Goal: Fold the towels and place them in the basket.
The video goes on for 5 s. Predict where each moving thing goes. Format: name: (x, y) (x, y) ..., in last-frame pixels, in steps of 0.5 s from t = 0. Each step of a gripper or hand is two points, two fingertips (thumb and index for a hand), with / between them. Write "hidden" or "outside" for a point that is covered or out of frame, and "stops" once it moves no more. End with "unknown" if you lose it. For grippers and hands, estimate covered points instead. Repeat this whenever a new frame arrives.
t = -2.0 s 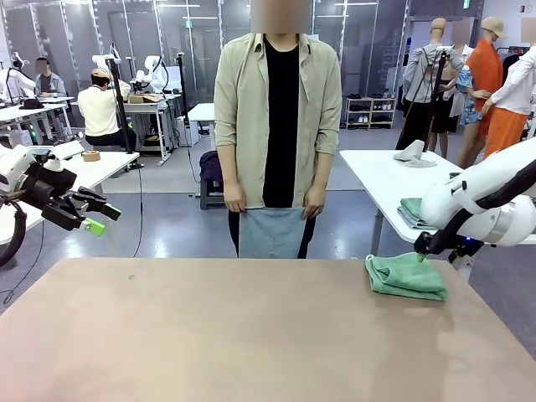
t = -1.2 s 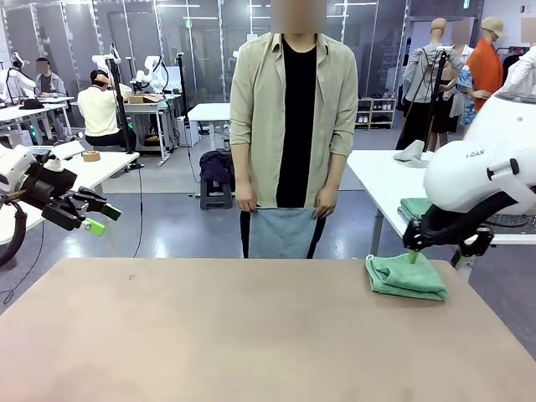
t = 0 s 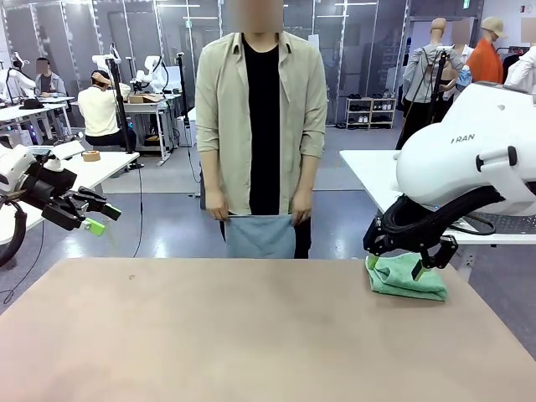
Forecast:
light blue towel: (261, 250) (258, 253) (265, 255) (265, 221) (255, 213) (251, 303) (250, 340) stops
hand on the left: (227, 214)/(224, 220) (225, 219)/(221, 226) (234, 222)/(230, 229) (217, 180)/(214, 191) (189, 126)/(183, 142) (193, 235)/(189, 252) (204, 274)/(196, 291) (236, 249)/(231, 261) (265, 234)/(262, 243) (291, 218)/(287, 227) (340, 177)/(336, 185)
hand on the right: (293, 214)/(293, 224) (291, 218)/(290, 229) (301, 224)/(300, 235) (316, 190)/(315, 203) (328, 128)/(326, 144) (310, 236)/(311, 252) (301, 273)/(309, 290) (309, 236)/(316, 249) (305, 206)/(308, 214) (306, 184)/(309, 192) (301, 168)/(303, 173)
robot's left gripper: (103, 231)/(118, 216) (103, 231)/(118, 216) (103, 231)/(118, 216) (103, 231)/(118, 216) (103, 231)/(118, 216) (103, 231)/(118, 216) (101, 227)/(117, 211) (86, 212)/(108, 186) (81, 247)/(108, 210) (66, 291)/(97, 250) (66, 292)/(98, 251)
robot's right gripper: (414, 277)/(373, 265) (410, 271)/(369, 259) (410, 273)/(369, 261) (410, 270)/(370, 257) (440, 234)/(398, 219) (469, 225)/(425, 209) (465, 227)/(423, 213) (421, 215)/(387, 220) (393, 246)/(383, 279) (388, 293)/(391, 343) (387, 295)/(390, 344)

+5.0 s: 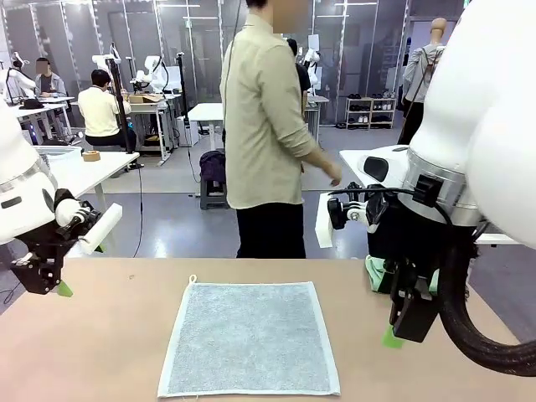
grey towel: hidden hidden hidden hidden (385, 165) (381, 163) (381, 158) (379, 152) (376, 143) (393, 134) (422, 128)
hand on the left: (340, 177)/(336, 185) outside outside outside (384, 157)/(380, 165) (385, 158)/(385, 165) (389, 139)/(391, 145) (390, 122)/(393, 127) (391, 129)/(392, 136) (406, 125)/(408, 133) (429, 108)/(432, 115)
hand on the right: (301, 168)/(303, 173) outside outside outside outside (376, 130)/(382, 126) (380, 123)/(386, 120) (380, 117)/(387, 115) (381, 107)/(388, 105) (390, 99)/(395, 98) (401, 95)/(406, 97)
robot's left gripper: (66, 292)/(98, 251) (69, 298)/(101, 257) (81, 346)/(110, 302) (120, 383)/(139, 338) (159, 382)/(174, 336) (168, 387)/(181, 342) (167, 390)/(180, 345) (163, 394)/(176, 349) outside/(168, 363) outside/(168, 367) outside/(170, 367)
robot's right gripper: (387, 295)/(390, 344) (384, 296)/(388, 347) (352, 314)/(357, 367) (332, 331)/(335, 379) (319, 343)/(321, 388) (320, 348)/(322, 391) (320, 350)/(324, 392) (321, 350)/(325, 392) (328, 357)/(331, 398) (331, 368)/outside (330, 368)/outside

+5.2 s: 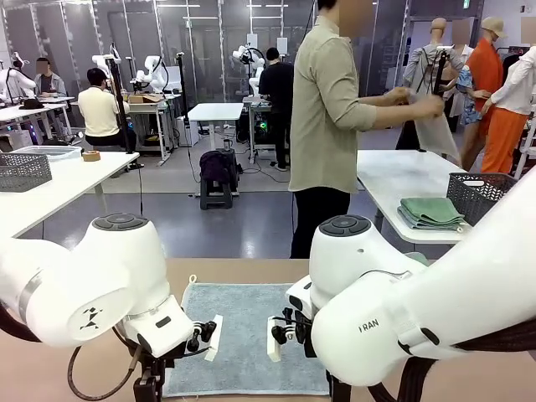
grey towel: (434, 126) (394, 168) (386, 176) (388, 176) (388, 177) (388, 177) (388, 173) (388, 166) (388, 160) (388, 161) (388, 171)
hand on the left: (438, 100)/(442, 108) (391, 156)/(391, 165) (412, 170)/(411, 178) (419, 174)/(416, 183) (395, 178)/(393, 187) (363, 188)/(359, 197) (349, 192)/(344, 201) (346, 192)/(341, 201) (344, 192)/(339, 202) (342, 197)/(337, 206) (338, 206)/(332, 214)
hand on the right: (406, 94)/(410, 96) outside outside outside (376, 161)/(380, 164) (373, 161)/(380, 165) (373, 157)/(382, 159) (375, 149)/(386, 149) (378, 142)/(391, 139) (387, 144)/(401, 140) (390, 167)/(403, 167)
robot's left gripper: outside/(170, 368) outside/(170, 371) outside/(173, 369) outside/(173, 370) outside/(173, 374) outside/(171, 374) (166, 400)/(171, 374) (166, 400)/(172, 374) (170, 396)/(174, 378) (172, 389)/(173, 385) (172, 385)/(172, 382)
robot's right gripper: (330, 368)/outside (332, 370)/outside (332, 373)/outside (333, 371)/outside (333, 375)/outside (330, 372)/outside (330, 372)/(333, 400) (331, 373)/outside (331, 380)/(333, 400) (331, 384)/(332, 391) (331, 385)/(331, 388)

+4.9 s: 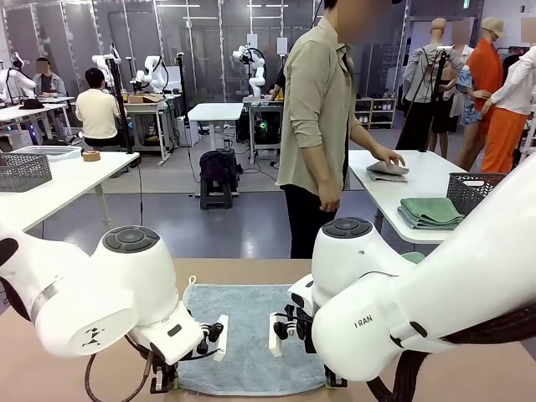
light blue towel: (250, 340) (249, 336) (248, 331) (248, 329) (247, 327) (247, 324) (246, 320) (245, 319) (246, 317) (247, 313) (247, 307)
grey towel: (388, 171) (387, 173) (384, 173) (376, 171) (368, 168) (370, 161) hidden (431, 194) (435, 201) hidden (432, 206)
hand on the left: (338, 203)/(333, 212) (335, 215)/(329, 223) (344, 211)/(338, 219) (358, 189)/(354, 197) (373, 166)/(369, 175) (382, 150)/(378, 158) outside outside outside outside outside
hand on the right: (389, 165)/(403, 165) (390, 176)/(402, 175) (388, 177)/(399, 176) (380, 166)/(389, 165) (372, 155)/(378, 155) outside outside (427, 189)/(444, 188) (426, 193)/(439, 199) outside outside
robot's left gripper: (172, 386)/(173, 383) (170, 378)/(170, 376) (169, 360)/(170, 357) (168, 346)/(168, 343) (168, 348)/(169, 345) (169, 345)/(170, 342) (171, 314)/(171, 311) (170, 311)/(170, 309) (182, 297)/(182, 295) (196, 275)/(196, 273) (196, 266)/(196, 264)
robot's right gripper: (331, 385)/(331, 388) (331, 384)/(331, 387) (326, 367)/(326, 371) (324, 355)/(324, 358) (324, 355)/(324, 358) (323, 352)/(324, 356) (313, 329)/(313, 332) (313, 325)/(313, 329) (305, 311)/(305, 314) (295, 287)/(295, 290) (297, 274)/(297, 276)

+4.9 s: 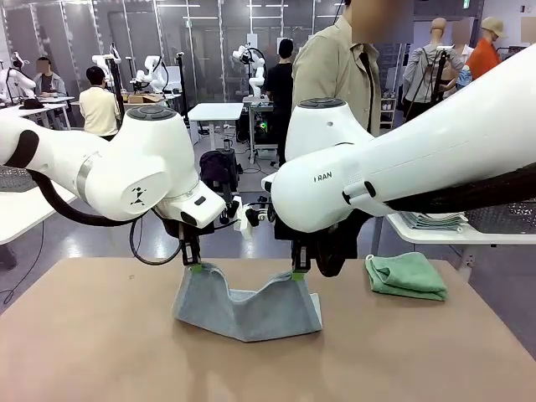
grey towel: (432, 206) (432, 206) (432, 206) (433, 206) (433, 206) hidden hidden hidden (448, 120) hidden hidden
stack of folded towels: (430, 214) (430, 214) (430, 214) (432, 214) (433, 214) hidden hidden hidden (448, 126) hidden hidden
dark grey plastic basket: (496, 203) (496, 203) (496, 203) (496, 203) (496, 203) (496, 203) (471, 194) (441, 183) (410, 172) stops
hand on the left: outside outside (415, 210)/(413, 220) (434, 214)/(432, 225) (439, 221)/(434, 231) outside outside outside (446, 125)/(443, 135) outside outside
robot's left gripper: (197, 267)/(197, 265) (190, 266)/(190, 264) (187, 266)/(187, 264) (187, 267)/(187, 265) (191, 283)/(191, 281) (197, 284)/(197, 282) (193, 281)/(193, 279) (196, 284)/(197, 271) (190, 284)/(192, 266) (160, 277)/(167, 258) (140, 275)/(147, 257)
robot's right gripper: (297, 274)/(297, 277) (304, 273)/(304, 275) (306, 273)/(306, 275) (306, 274)/(307, 277) (305, 284)/(305, 286) (303, 288)/(303, 291) (311, 287)/(311, 290) (308, 276)/(307, 291) (311, 268)/(310, 289) (334, 262)/(326, 279) (344, 268)/(320, 272)

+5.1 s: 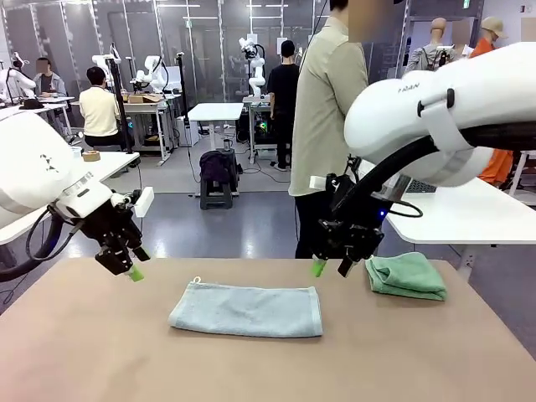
brown tape roll: (91, 156) (91, 156) (91, 156) (91, 156) (75, 144) hidden hidden hidden hidden hidden hidden
second person's hand: outside outside (26, 157)/(33, 156) (65, 153)/(72, 152) (69, 144)/(76, 138) outside outside outside outside outside outside
robot's left gripper: (138, 277)/(146, 258) (132, 284)/(141, 266) (120, 283)/(135, 258) (115, 271)/(129, 248) stops
robot's right gripper: (343, 273)/(316, 273) (329, 276)/(302, 267) (334, 277)/(303, 267) (336, 282)/(300, 268) (333, 286)/(297, 271) (333, 289)/(297, 275) (324, 312)/(288, 300) (322, 314)/(287, 303) (325, 307)/(291, 296) (324, 309)/(291, 299) (322, 313)/(295, 305)

